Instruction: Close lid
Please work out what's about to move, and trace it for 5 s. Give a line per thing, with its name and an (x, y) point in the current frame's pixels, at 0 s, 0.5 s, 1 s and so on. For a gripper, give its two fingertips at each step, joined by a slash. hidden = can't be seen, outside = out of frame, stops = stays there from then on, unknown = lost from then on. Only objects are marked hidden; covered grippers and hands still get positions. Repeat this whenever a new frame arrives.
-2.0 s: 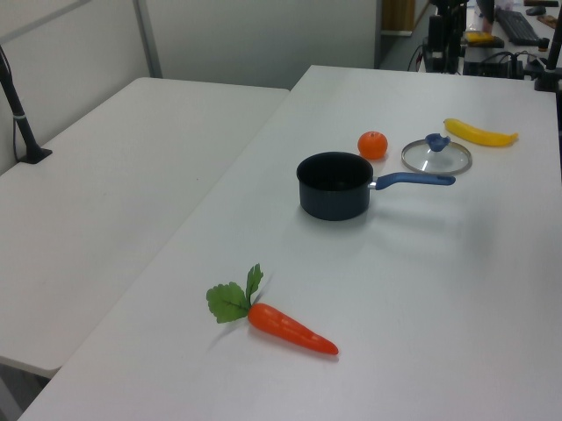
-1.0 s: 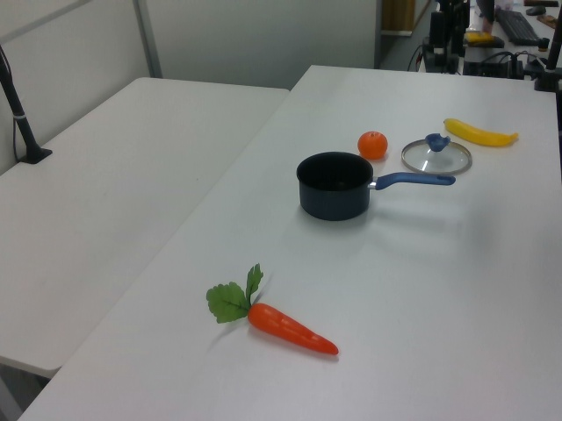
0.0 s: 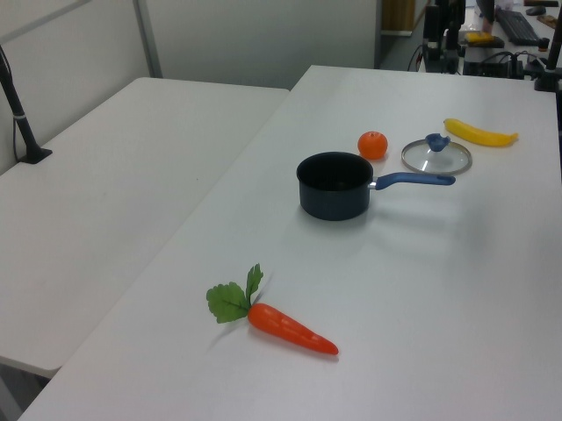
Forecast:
gripper: (451, 50)/(434, 61) (434, 44)/(416, 51) (421, 54)/(403, 61) (426, 73)/(409, 83) (446, 108)/(433, 119) (451, 123)/(441, 134) (446, 133)/(436, 144) (445, 131)/(435, 143) (443, 133)/(433, 145) (442, 137)/(432, 148) (442, 140)/(431, 152)

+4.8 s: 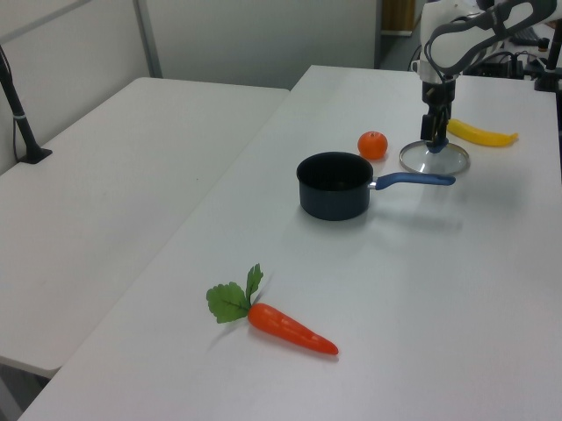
glass lid with blue knob: (435, 156) (435, 156) (435, 156) (433, 150) (414, 127) (393, 116) (368, 143) (348, 165) (337, 160) (335, 165) (335, 168)
gripper: (441, 140)/(432, 152) (442, 140)/(431, 153) (441, 143)/(432, 154) (439, 139)/(431, 148) (429, 117)/(418, 124) (401, 109)/(385, 112) (379, 134)/(361, 137) (357, 154)/(337, 157) (346, 153)/(325, 154) (344, 157)/(324, 159) (345, 161)/(324, 163)

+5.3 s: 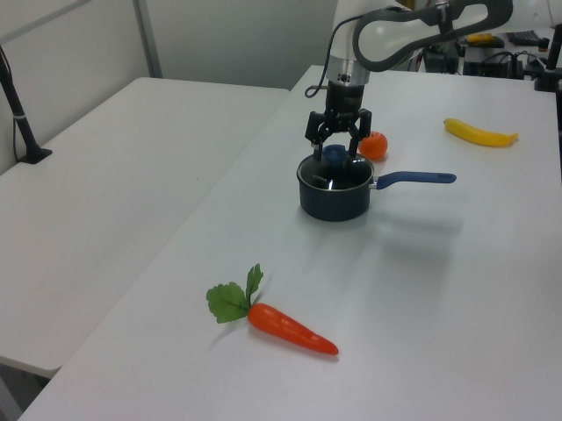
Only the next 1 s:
gripper: (351, 156)/(319, 160) (363, 138)/(336, 146) (422, 92)/(408, 105)

